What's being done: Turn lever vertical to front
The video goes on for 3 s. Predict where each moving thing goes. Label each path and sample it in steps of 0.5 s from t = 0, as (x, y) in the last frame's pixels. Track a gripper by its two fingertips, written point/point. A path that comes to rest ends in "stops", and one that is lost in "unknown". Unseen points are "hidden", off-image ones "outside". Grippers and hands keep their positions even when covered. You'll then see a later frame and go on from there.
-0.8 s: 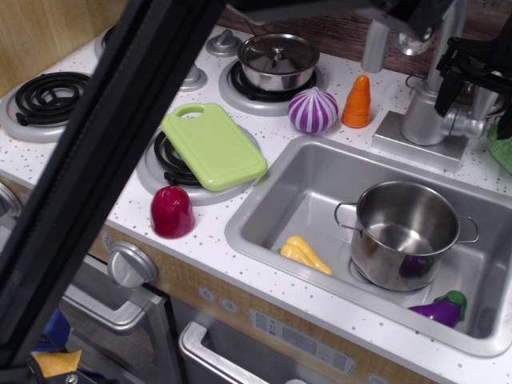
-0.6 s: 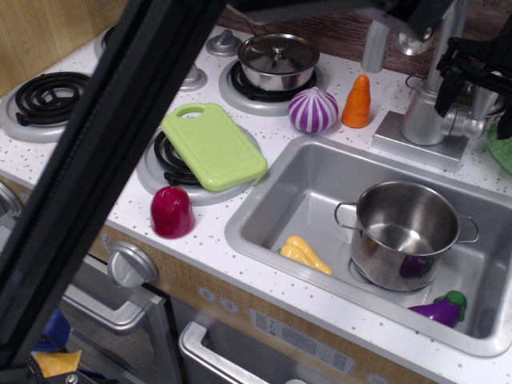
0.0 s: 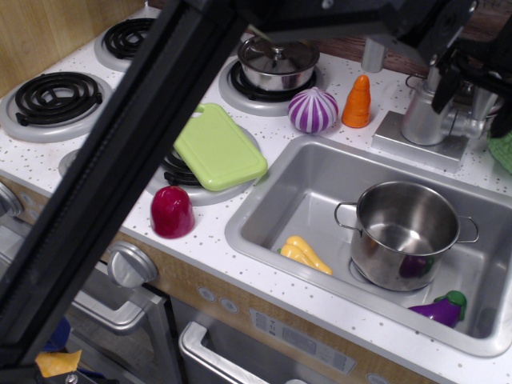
silver faucet lever: (483, 102) (483, 102) (483, 102) (483, 102) (483, 104) (481, 110) (480, 118)
black robot gripper: (436, 112)/(494, 138) (455, 85)/(510, 105) (460, 84)/(506, 100) (466, 85)/(502, 97) (474, 88)/(502, 97) (473, 104)/(502, 111) (467, 127)/(498, 132)

